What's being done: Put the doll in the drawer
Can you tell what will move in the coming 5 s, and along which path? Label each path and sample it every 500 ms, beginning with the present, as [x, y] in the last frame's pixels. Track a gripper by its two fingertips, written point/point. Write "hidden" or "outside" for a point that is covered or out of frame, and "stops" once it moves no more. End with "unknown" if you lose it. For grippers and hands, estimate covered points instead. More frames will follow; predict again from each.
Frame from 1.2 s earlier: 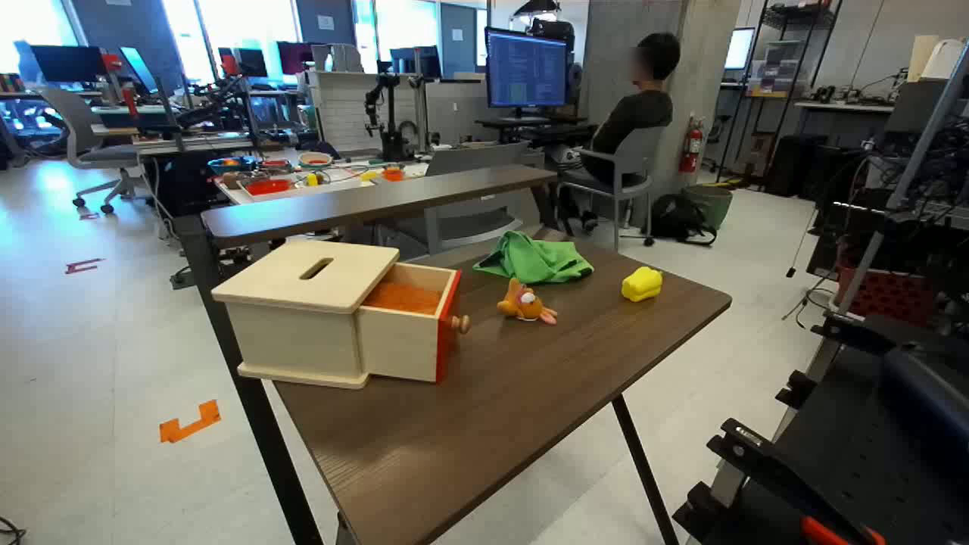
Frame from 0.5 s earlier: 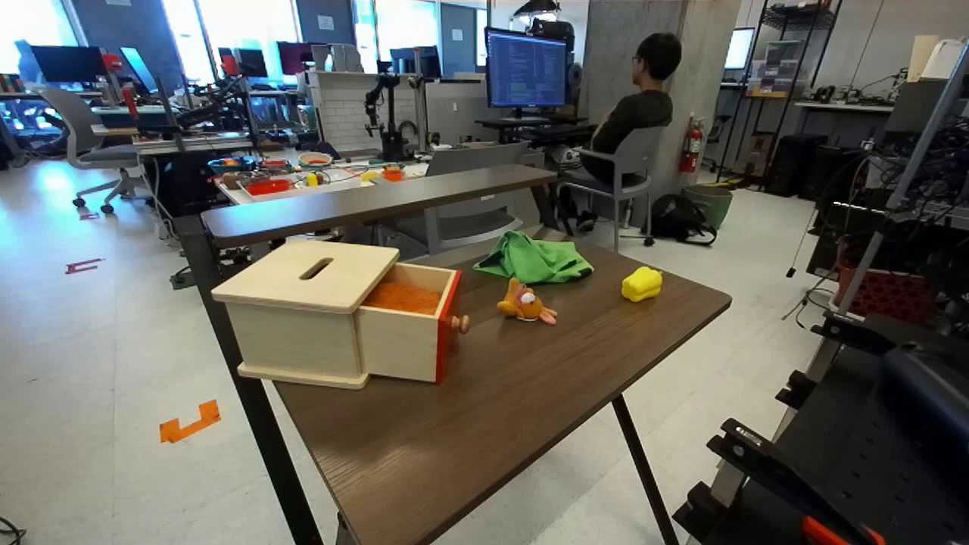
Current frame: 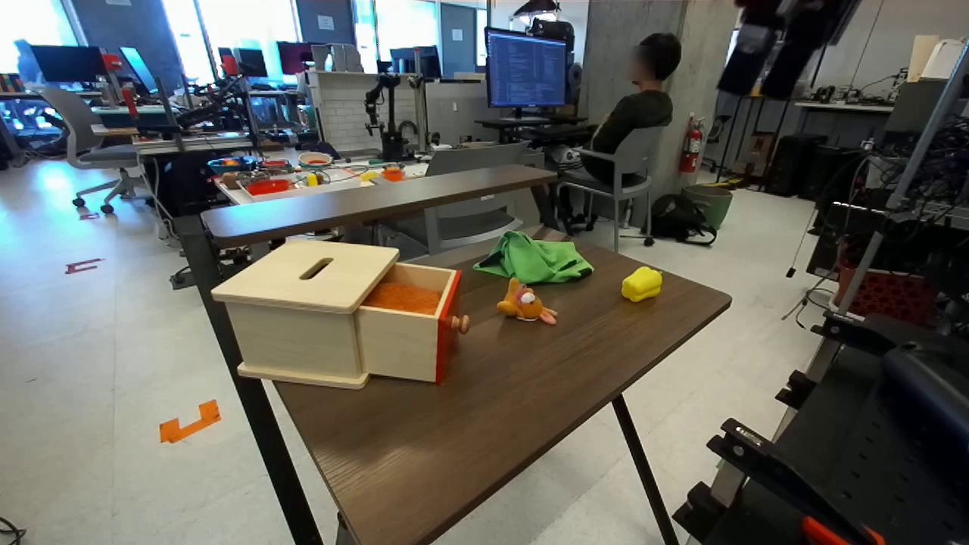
orange plush doll: [525, 304] [525, 304] [525, 304] [525, 304] [525, 304] [525, 304] [525, 304] [529, 304] [532, 289] [526, 254] [483, 207]
gripper: [774, 95]/[737, 91] [643, 171]/[592, 175] [581, 244]/[532, 253] [532, 289]/[486, 300] [495, 291]/[468, 296] [516, 275]/[475, 283] [533, 278]/[487, 288] [538, 300]/[511, 307] [527, 304]/[520, 306] [518, 256]/[511, 258] [472, 213]/[462, 213]

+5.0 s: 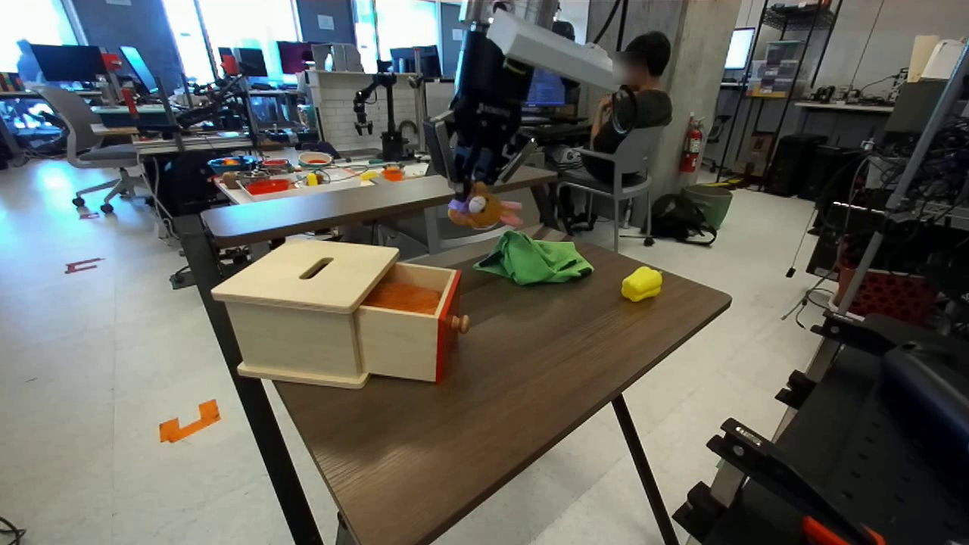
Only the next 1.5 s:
orange plush doll: [483, 207] [458, 267] [446, 280] [435, 284]
gripper: [472, 213]/[462, 213] [448, 273]/[436, 273] [444, 282]/[432, 282] [456, 280]/[410, 278]

